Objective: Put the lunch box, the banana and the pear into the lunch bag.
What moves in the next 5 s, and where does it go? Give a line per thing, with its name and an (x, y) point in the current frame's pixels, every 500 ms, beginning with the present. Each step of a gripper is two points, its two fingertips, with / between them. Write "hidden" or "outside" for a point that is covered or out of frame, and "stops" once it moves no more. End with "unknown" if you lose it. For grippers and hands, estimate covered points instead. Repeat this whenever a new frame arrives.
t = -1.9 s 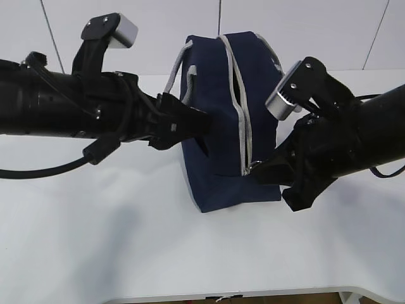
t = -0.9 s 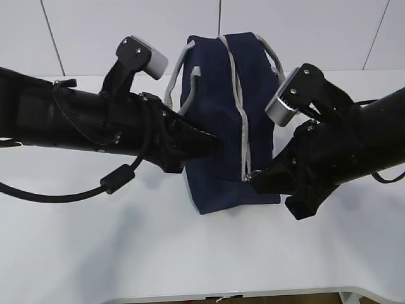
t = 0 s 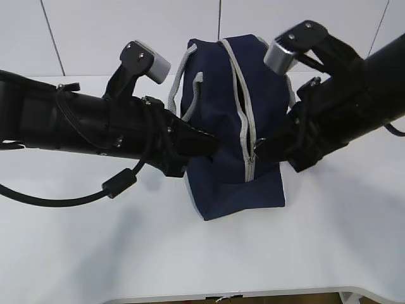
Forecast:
robot's right gripper: (256, 155)/(257, 154) (254, 122)/(255, 122) (243, 101)/(244, 101) (251, 81)/(252, 81) (251, 69)/(252, 69) (249, 40)/(250, 40) (238, 38)/(239, 38) (228, 22)/(229, 22) (221, 10)/(222, 10) (217, 25)/(218, 26) (218, 25)/(219, 25)

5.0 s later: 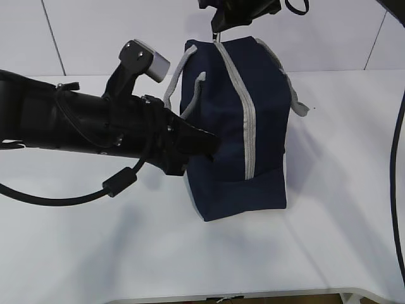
navy and white lunch bag: (235, 126) (227, 124) (219, 122) (212, 120) (209, 121) (212, 129) (204, 137) (197, 135) (190, 132) (187, 130) (187, 130)
robot's left gripper: (222, 145)/(222, 146) (220, 144)/(220, 144) (201, 141)/(201, 141) (168, 129)/(168, 129) (164, 129)/(164, 129) (146, 123)/(146, 124) (132, 106)/(132, 106) (124, 79)/(124, 79) (123, 80)/(123, 80) stops
robot's right gripper: (217, 26)/(218, 26) (229, 25)/(230, 25) (244, 37)/(245, 37) (242, 36)/(243, 35) (246, 46)/(247, 45) (272, 63)/(273, 63) (289, 84)/(289, 84) (285, 81)/(287, 81) (285, 81)/(286, 81) (274, 75)/(275, 76) (274, 62)/(275, 63)

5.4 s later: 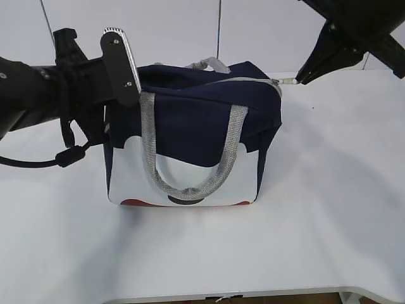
navy and white lunch bag: (189, 134) (182, 134) (179, 134) (191, 131) (189, 130) (187, 130) (186, 129) (186, 129) (185, 129) (183, 127) (183, 125)
robot's left gripper: (120, 83)/(120, 83) (105, 81)/(105, 81) (102, 81)/(102, 81) (62, 32)/(84, 63) (157, 16)/(167, 65) (240, 52)/(239, 96) (232, 85)/(227, 120) (219, 79)/(215, 109) (215, 87)/(214, 97) (213, 86)/(213, 86) (203, 83)/(203, 83)
robot's right gripper: (301, 77)/(302, 78) (296, 97)/(297, 98) (296, 88)/(297, 89) (300, 87)/(301, 87) (294, 85)/(296, 86) (291, 84)/(292, 85) (289, 83)/(290, 84) (288, 83)/(289, 83) (286, 81)/(287, 82) (288, 82)/(289, 82) (299, 83)/(300, 84)

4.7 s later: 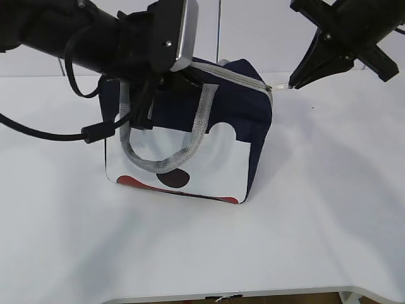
navy and white lunch bag: (183, 127) (182, 124) (179, 122) (175, 120) (173, 119) (172, 118) (171, 116) stops
robot's left gripper: (208, 85)/(208, 86) (202, 81)/(202, 82) (189, 76)/(189, 76) (182, 76)/(182, 76) (180, 75)/(180, 75) (180, 76)/(180, 76) (178, 76)/(178, 76) (178, 76)/(178, 76) (178, 76)/(178, 77) (175, 57)/(175, 86) (159, 30)/(157, 64)
robot's right gripper: (293, 81)/(294, 82) (299, 88)/(300, 89) (294, 104)/(295, 105) (282, 129)/(283, 130) (271, 141)/(272, 142) (266, 144)/(267, 144) (265, 119)/(281, 124) (267, 112)/(278, 108) (274, 113)/(279, 102) (274, 75)/(278, 62) (278, 61)/(282, 47)

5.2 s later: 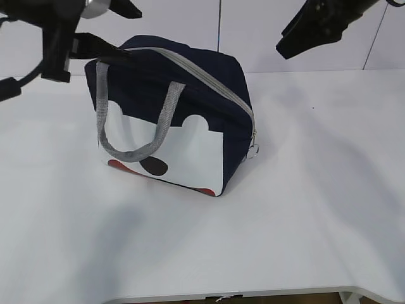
robot's left gripper: (147, 11)/(144, 48) outside/(53, 29) outside stops
robot's right gripper: (281, 50)/(286, 35) (301, 0)/outside outside outside stops

